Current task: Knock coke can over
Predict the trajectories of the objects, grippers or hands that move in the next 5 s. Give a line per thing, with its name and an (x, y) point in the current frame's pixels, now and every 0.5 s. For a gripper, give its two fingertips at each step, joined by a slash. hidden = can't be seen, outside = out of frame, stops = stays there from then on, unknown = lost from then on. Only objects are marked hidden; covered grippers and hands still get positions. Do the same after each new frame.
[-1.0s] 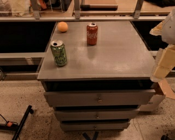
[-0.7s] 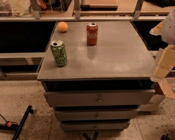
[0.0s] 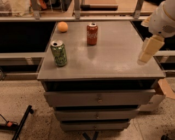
robot gripper: (141, 63)/(142, 24) (129, 52)/(134, 19) (123, 48)/(130, 18) (117, 46)/(127, 18) (107, 42)/(120, 17) (101, 40)/(115, 20) (96, 40)/(109, 23) (90, 40)/(105, 24) (83, 40)/(101, 24) (83, 38)/(92, 27) (82, 36)/(88, 30)

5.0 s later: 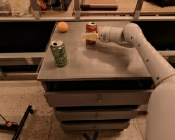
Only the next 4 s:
red coke can: (91, 33) (93, 29) (96, 28) (101, 28) (105, 28) (105, 35) (104, 41) (103, 42) (101, 45)
robot gripper: (82, 36)/(88, 30) (84, 33)/(89, 27) (89, 33)/(93, 27) (95, 35)/(98, 28) (101, 37)/(103, 30) (102, 44)/(103, 36) (103, 50)/(103, 42) (102, 50)/(102, 41) (102, 53)/(102, 41)

